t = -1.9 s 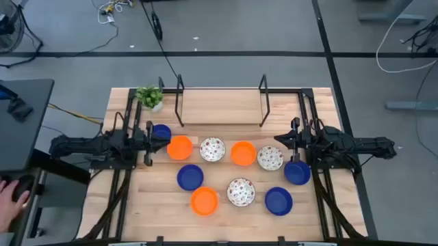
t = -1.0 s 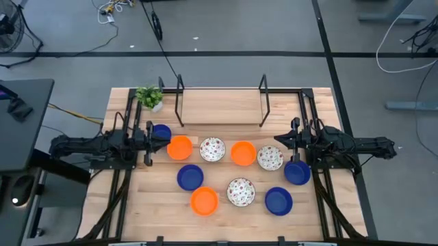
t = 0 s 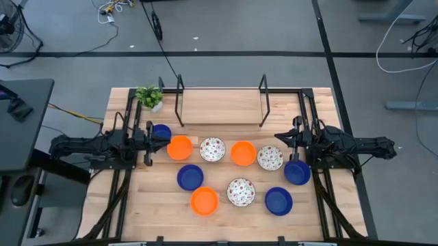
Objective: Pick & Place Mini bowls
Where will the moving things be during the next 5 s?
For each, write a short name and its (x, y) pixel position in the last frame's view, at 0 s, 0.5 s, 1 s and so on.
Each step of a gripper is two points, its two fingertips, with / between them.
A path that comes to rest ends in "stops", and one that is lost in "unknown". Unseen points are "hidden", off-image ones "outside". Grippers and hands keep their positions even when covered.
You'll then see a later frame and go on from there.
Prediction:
orange bowl: (243, 153) (243, 153) (243, 153) (243, 153) (243, 153) (242, 151) (244, 150) (245, 131) (245, 113) (246, 94) (248, 95)
robot's right gripper: (275, 136)/(275, 135) (288, 146)/(287, 145) (266, 157)/(266, 155) (248, 171)/(247, 163) (249, 168)/(247, 161) (248, 163)/(247, 161) (247, 161)/(247, 161) (242, 149)/(242, 149) (242, 107)/(242, 107) (245, 105)/(245, 105) (246, 106)/(246, 106)

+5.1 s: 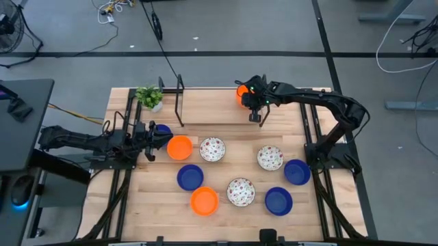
white floral bowl: (212, 150) (212, 150) (212, 150) (212, 150) (212, 150) (212, 150) (212, 150) (216, 146) (220, 143) (223, 104) (220, 97)
robot's left gripper: (173, 134)/(173, 136) (173, 134)/(173, 136) (173, 134)/(173, 136) (169, 130)/(169, 132) (182, 143)/(182, 145) (206, 158)/(205, 161) (213, 156)/(213, 165) (211, 157)/(211, 160) (217, 156)/(217, 156) (225, 111)/(225, 111) (222, 105)/(222, 105)
robot's right gripper: (247, 105)/(247, 105) (248, 106)/(248, 105) (248, 107)/(249, 101) (230, 146)/(228, 138) (240, 160)/(239, 154) (241, 151)/(241, 147) (242, 152)/(242, 148) (243, 154)/(243, 150) (245, 159)/(245, 154) stops

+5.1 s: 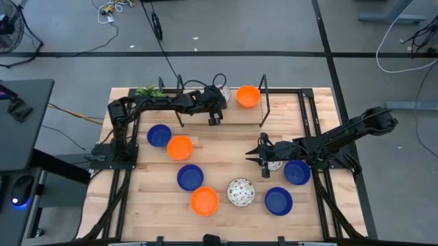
blue bowl: (190, 178) (190, 178) (190, 178) (190, 178) (190, 178) (190, 178) (191, 178) (195, 173) (206, 142) (200, 106) (196, 98)
robot's left gripper: (221, 105)/(221, 106) (221, 103)/(222, 106) (221, 103)/(222, 111) (200, 149)/(200, 157) (183, 179)/(183, 186) (184, 185)/(181, 196) (187, 186)/(185, 192) (190, 191)/(190, 192) (207, 150)/(207, 150) (202, 116)/(202, 116) (199, 107)/(200, 107)

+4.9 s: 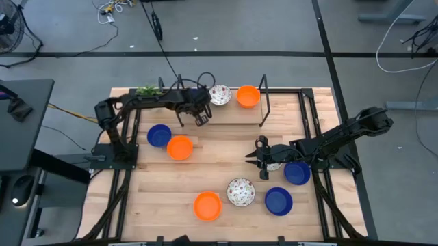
white floral bowl: (241, 192) (241, 192) (241, 192) (241, 192) (241, 192) (240, 189) (240, 186) (232, 156) (220, 105) (220, 90) (220, 91)
robot's left gripper: (200, 108)/(200, 108) (202, 103)/(203, 105) (204, 100)/(207, 106) (218, 127)/(219, 132) (214, 163)/(214, 166) (205, 162)/(206, 164) stops
robot's right gripper: (245, 161)/(245, 157) (245, 161)/(245, 157) (245, 161)/(245, 157) (246, 162)/(246, 157) (245, 182)/(243, 177) (253, 208)/(248, 200) (247, 202)/(246, 201) (236, 171)/(236, 170) (220, 107)/(220, 107) (220, 99)/(220, 99) (220, 102)/(220, 102)

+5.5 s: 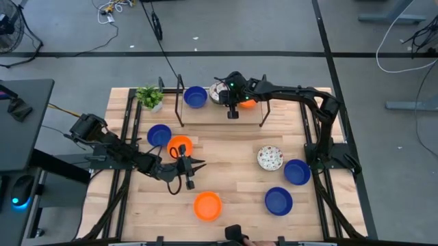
robot's right gripper: (221, 103)/(221, 102) (220, 103)/(220, 98) (222, 100)/(222, 98) (223, 100)/(223, 99) (219, 107)/(219, 107) (231, 172)/(231, 171) (234, 195)/(233, 192) (225, 216)/(220, 210) (222, 213)/(218, 210) stops

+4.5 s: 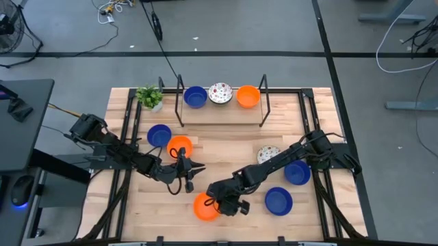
orange bowl: (207, 206) (207, 205) (207, 204) (209, 201) (210, 201) (224, 173) (238, 100) (244, 90) (247, 94) stops
robot's right gripper: (221, 211)/(218, 210) (221, 211)/(219, 210) (220, 211)/(219, 211) (221, 210)/(219, 209) (221, 210)/(220, 210) (238, 189)/(238, 189) (238, 107)/(238, 107) (240, 99)/(240, 99) (244, 103)/(244, 102) (242, 104)/(243, 101) (239, 108)/(241, 103)

